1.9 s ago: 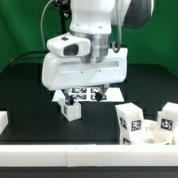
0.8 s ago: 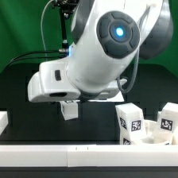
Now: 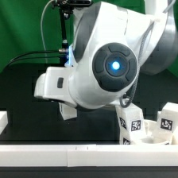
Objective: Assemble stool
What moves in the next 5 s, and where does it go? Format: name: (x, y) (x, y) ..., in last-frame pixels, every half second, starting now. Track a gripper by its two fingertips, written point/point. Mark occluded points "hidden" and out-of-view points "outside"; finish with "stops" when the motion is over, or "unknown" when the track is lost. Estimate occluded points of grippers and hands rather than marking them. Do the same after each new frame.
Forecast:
white stool leg: (68, 108) (68, 108) (69, 108) (72, 105) (74, 103) (71, 102) (80, 93) (88, 83) (101, 74) (129, 70) (147, 75)
gripper: (61, 100)/(86, 104) (54, 98)/(80, 101) (49, 99)/(76, 101) (57, 92)/(82, 96) (55, 94)/(80, 100) (59, 98)/(82, 106) (63, 99)/(76, 103) (73, 70)/(86, 74) (102, 71)/(117, 74) (120, 67)/(135, 70) (140, 72)/(157, 73)

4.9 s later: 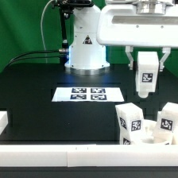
white stool leg: (147, 73) (148, 82) (148, 90) (143, 95) (145, 102) (144, 106) (143, 108) (145, 108) (145, 108) (145, 109) (147, 110)
white stool leg: (131, 122) (131, 122) (131, 122) (131, 122) (130, 120) (130, 120) (130, 121) (130, 121) (130, 121) (130, 121) (128, 120)
gripper: (139, 70)/(156, 71) (142, 79)/(159, 79) (139, 86)/(156, 86) (133, 91)/(149, 91) (136, 97)/(152, 97) (135, 101)/(151, 102) (130, 102)/(155, 103) (126, 96)/(158, 98) (126, 99)/(158, 101) (134, 99)/(150, 102) (140, 98)/(147, 103)

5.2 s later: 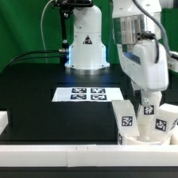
white stool leg: (149, 110) (150, 111) (150, 111) (150, 111) (150, 111) (150, 111) (150, 112) (151, 113) (148, 114) (146, 115) (152, 117)
white stool leg: (126, 119) (125, 119) (125, 119) (125, 119) (125, 119) (125, 119) (125, 119) (125, 118) (123, 118) (123, 116) (130, 112)
white stool leg: (164, 123) (163, 124) (163, 124) (163, 124) (163, 124) (163, 124) (163, 124) (161, 125) (159, 126) (154, 126) (143, 125)
gripper: (141, 99)/(145, 104) (140, 92)/(156, 99) (135, 89)/(166, 90) (140, 89)/(172, 85) (146, 95)/(166, 88) (148, 107)/(158, 97) (148, 104)/(156, 100) (144, 103)/(160, 103) (142, 102)/(160, 104) (141, 102)/(156, 106) (146, 103)/(152, 107)

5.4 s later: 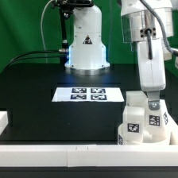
white stool leg: (156, 119) (158, 119) (158, 119) (158, 119) (158, 119) (160, 119) (160, 119) (160, 119) (160, 119) (163, 119) (164, 119)
white stool leg: (136, 108) (136, 108) (136, 108) (136, 108) (136, 108) (136, 108) (136, 108) (136, 108) (136, 108) (137, 108) (141, 108)
gripper: (154, 102)/(155, 108) (151, 93)/(171, 98) (143, 94)/(175, 96) (146, 99)/outside (147, 104)/(176, 98) (152, 105)/outside (153, 106)/outside (150, 103)/outside (149, 113)/outside (156, 112)/(175, 113) (157, 112)/(171, 115)

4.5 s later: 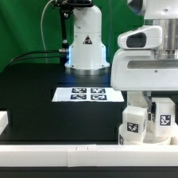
white stool leg: (163, 119) (164, 119) (164, 120) (163, 121) (164, 122) (164, 122) (164, 122) (164, 122) (164, 122) (164, 122) (162, 123)
white stool leg: (137, 108) (141, 108) (143, 109) (145, 109) (147, 109) (147, 109) (147, 109) (147, 109) (147, 109) (147, 109) (149, 110)
white stool leg: (135, 125) (133, 124) (130, 122) (128, 119) (127, 119) (127, 119) (127, 119) (127, 119) (127, 119) (127, 119) (125, 119)
gripper: (156, 112)/(175, 113) (157, 112)/(171, 115) (163, 110)/(167, 115) (159, 112)/(155, 116) (159, 101)/(173, 107) (154, 100)/outside (151, 101)/outside (160, 104)/outside (165, 109)/(176, 99) (158, 121)/(161, 108) (155, 117)/(161, 112)

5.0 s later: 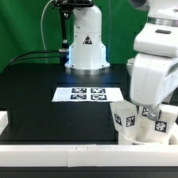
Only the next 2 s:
white stool leg: (162, 123) (155, 126) (145, 127) (140, 126) (137, 126)
white stool leg: (149, 110) (155, 111) (166, 116) (166, 118) (166, 120)
white stool leg: (125, 119) (124, 115) (128, 113) (131, 112) (132, 111)
gripper: (155, 117)/(161, 112) (145, 116)/(161, 114) (140, 116)/(159, 119) (134, 114)/(151, 119) (128, 102)/(158, 109)

